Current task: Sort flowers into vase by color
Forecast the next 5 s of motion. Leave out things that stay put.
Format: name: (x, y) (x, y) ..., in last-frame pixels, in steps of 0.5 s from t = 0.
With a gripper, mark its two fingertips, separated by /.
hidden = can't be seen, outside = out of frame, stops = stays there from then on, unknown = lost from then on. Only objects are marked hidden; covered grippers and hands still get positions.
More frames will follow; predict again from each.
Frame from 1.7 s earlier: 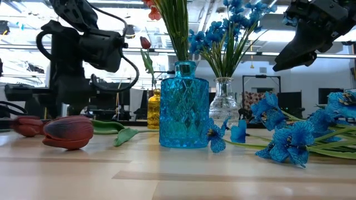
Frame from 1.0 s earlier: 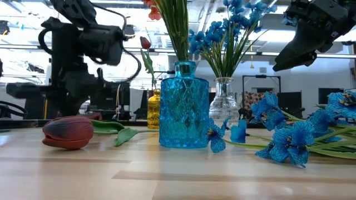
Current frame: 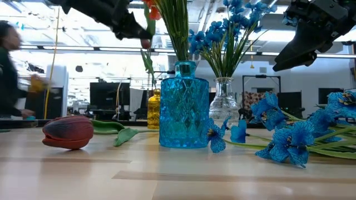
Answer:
red tulip: (150, 32) (150, 34) (149, 37) (149, 41) (154, 53) (152, 63) (151, 65) stops
robot's left gripper: (151, 37)/(151, 37) (155, 16)/(155, 16) (150, 32)/(150, 32) (149, 34)/(149, 34) (155, 51)/(155, 51) (155, 60)/(158, 59) (145, 63)/(150, 61) (123, 58)/(126, 56) (111, 70)/(109, 65) (109, 74)/(106, 69) (112, 71)/(109, 65)
robot's right gripper: (276, 60)/(274, 69) (276, 60)/(274, 69) (276, 60)/(274, 69) (276, 60)/(274, 69) (276, 60)/(274, 69) (276, 60)/(274, 69) (276, 60)/(274, 68) (278, 43)/(276, 57) (314, 36)/(306, 58) outside outside

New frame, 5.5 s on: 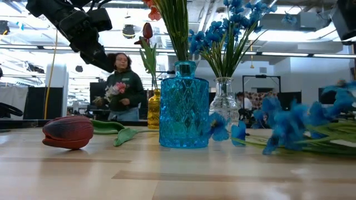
bunch of blue flowers: (297, 123) (298, 123) (298, 123) (299, 124) (306, 92) (315, 52) (317, 19) (290, 19) (263, 19) (237, 19) (219, 15)

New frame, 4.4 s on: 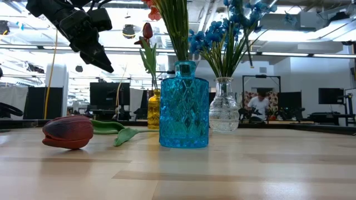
bunch of blue flowers: (241, 19) (222, 16) (204, 12) (226, 17) (205, 17) (212, 18) (221, 22) (227, 26) (222, 29) (220, 32) (221, 34)
robot's right gripper: outside outside outside outside outside outside outside outside (216, 12)/(216, 12) (210, 29)/(211, 29) (214, 32)/(214, 32)

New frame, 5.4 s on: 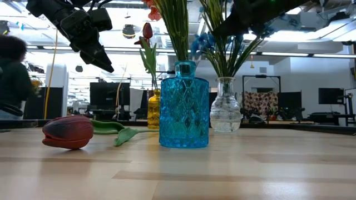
bunch of blue flowers: (222, 37) (226, 40) (229, 43) (234, 47) stops
bunch of blue flowers: (233, 47) (237, 48) (240, 49) (244, 52) stops
clear glass vase: (225, 107) (228, 107) (233, 107) (237, 107) (236, 107) stops
robot's right gripper: (214, 32)/(215, 33) (219, 36)/(220, 36) (223, 47)/(224, 47) (225, 55)/(226, 55) (227, 60)/(229, 61) (224, 59)/(230, 63) (223, 51)/(228, 58) (224, 57)/(230, 61) (222, 56)/(229, 61) (223, 50)/(229, 55) (224, 49)/(230, 54)

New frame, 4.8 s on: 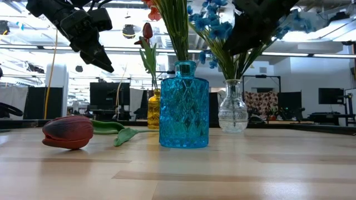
robot's left gripper: (112, 71)/(110, 65) (112, 71)/(110, 65) (112, 71)/(110, 65) (125, 58)/(123, 51) (132, 49)/(130, 40) (131, 49)/(130, 41) (131, 50)/(130, 41) (131, 44)/(126, 35) (130, 43)/(126, 35) (130, 43)/(126, 35) (141, 46)/(135, 39)
robot's right gripper: (224, 49)/(230, 54) (225, 48)/(230, 55) (222, 46)/(228, 53) (223, 45)/(228, 53) (221, 45)/(228, 54) (222, 46)/(228, 50) (217, 40)/(224, 45) (220, 45)/(227, 48) (225, 40)/(225, 40) (225, 40)/(227, 44) (217, 32)/(221, 39)

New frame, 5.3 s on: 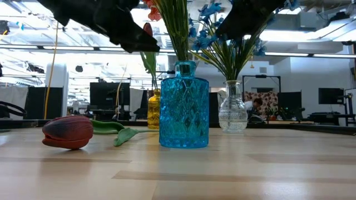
robot's left gripper: (159, 50)/(156, 45) (179, 67)/(181, 65) (193, 91)/(196, 91) (191, 89)/(199, 89) (193, 89)/(201, 87) (196, 78)/(209, 74) (218, 81)/(234, 79) (230, 90)/(249, 91) (229, 88)/(248, 90) (233, 88)/(243, 89) (233, 90)/(241, 90)

